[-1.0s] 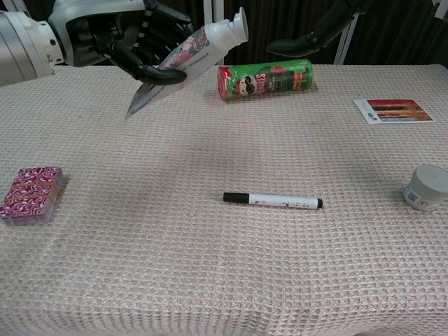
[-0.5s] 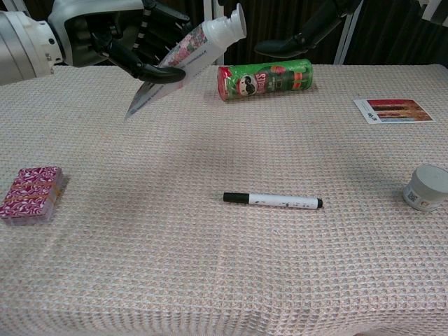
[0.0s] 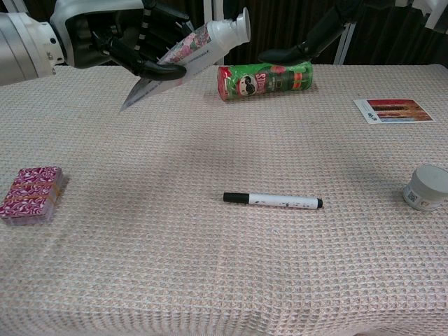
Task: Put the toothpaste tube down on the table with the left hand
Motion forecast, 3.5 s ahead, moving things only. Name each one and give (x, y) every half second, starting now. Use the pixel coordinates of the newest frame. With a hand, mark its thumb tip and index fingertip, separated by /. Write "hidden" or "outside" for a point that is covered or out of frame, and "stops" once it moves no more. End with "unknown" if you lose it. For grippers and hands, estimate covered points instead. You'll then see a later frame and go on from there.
floral toothpaste tube: (189, 56) (184, 51) (182, 40) (175, 35) (165, 71) (161, 118) (173, 130) (178, 135)
left robot hand: (186, 71)/(193, 28) (181, 63)/(189, 23) (179, 51)/(187, 13) (174, 46)/(182, 10) (170, 82)/(178, 51) (167, 124)/(178, 100) (163, 127)/(180, 95) outside
right robot hand: (258, 57)/(228, 17) (272, 58)/(242, 29) (271, 65)/(245, 27) (283, 53)/(260, 15) (345, 41)/(328, 0) (411, 52)/(399, 0) outside outside

